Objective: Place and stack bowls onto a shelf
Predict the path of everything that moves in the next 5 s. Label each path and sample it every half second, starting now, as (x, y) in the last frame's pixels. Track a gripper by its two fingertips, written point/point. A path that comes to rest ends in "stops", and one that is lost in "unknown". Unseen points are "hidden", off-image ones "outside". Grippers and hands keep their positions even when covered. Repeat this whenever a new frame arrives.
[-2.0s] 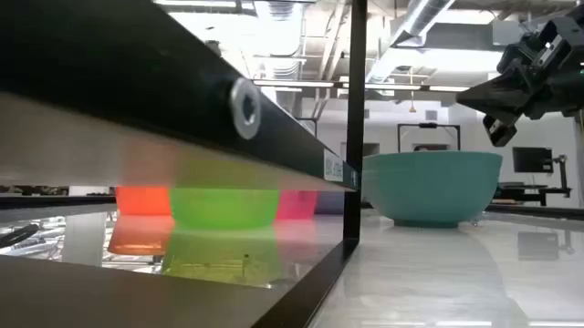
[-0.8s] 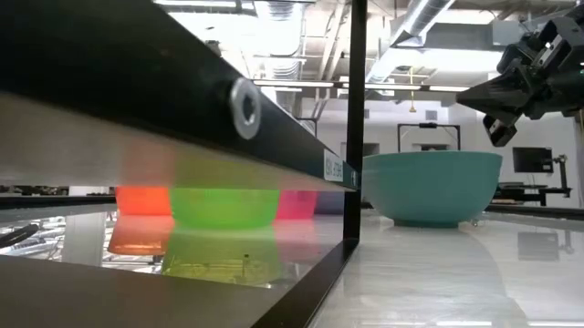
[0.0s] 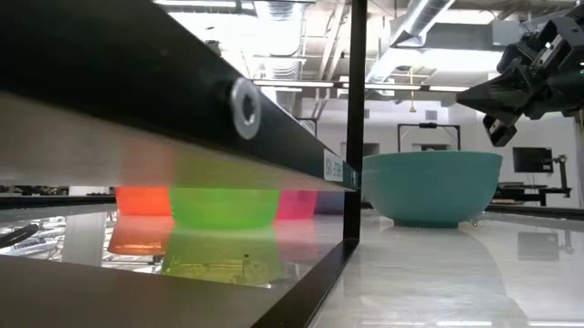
black gripper: (456, 96)/(457, 100) (455, 95)/(456, 99) (450, 94)/(451, 97) (447, 77)/(448, 79) (462, 27)/(466, 24) outside outside outside (461, 87)/(465, 89) (430, 110)/(441, 111) (399, 132)/(416, 134)

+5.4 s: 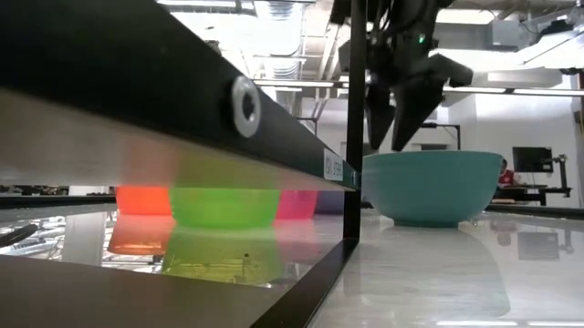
teal bowl: (432, 188) (432, 188) (375, 145) (274, 73) (173, 0) (171, 0) (176, 4) (191, 15) (201, 31) (205, 41) (206, 44)
black gripper: (374, 150)/(396, 151) (385, 182)/(391, 184) outside outside outside outside outside outside outside outside outside

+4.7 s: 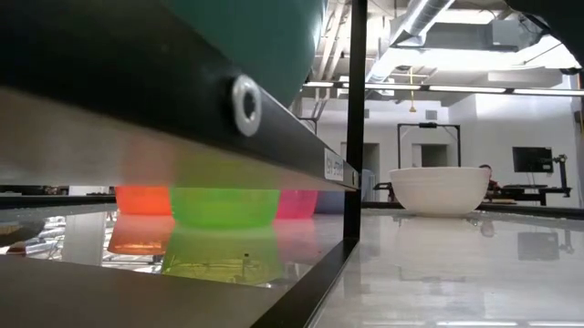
orange bowl: (150, 194) (150, 194) (150, 194) (150, 194) (150, 194) (150, 194) (150, 194) (163, 192) hidden hidden hidden
black gripper: outside outside outside outside outside outside (145, 195)/(153, 187) (160, 203)/(164, 199) outside outside outside

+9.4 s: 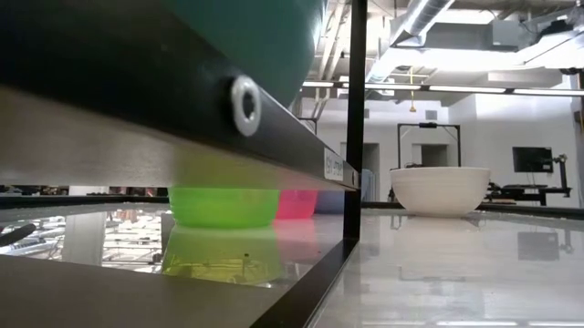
lime green bowl: (224, 197) (224, 197) (224, 197) (224, 197) (239, 189) (248, 184) hidden hidden hidden hidden hidden
black gripper: outside outside outside (266, 175)/(299, 182) (274, 198)/(291, 205) (267, 187)/(274, 193) (243, 137)/(248, 140) outside outside outside outside

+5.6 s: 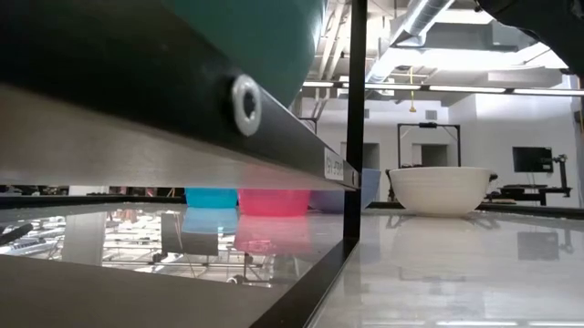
bright blue bowl: (212, 192) (212, 192) (212, 192) (212, 192) (212, 192) (212, 192) (214, 192) (227, 193) stops

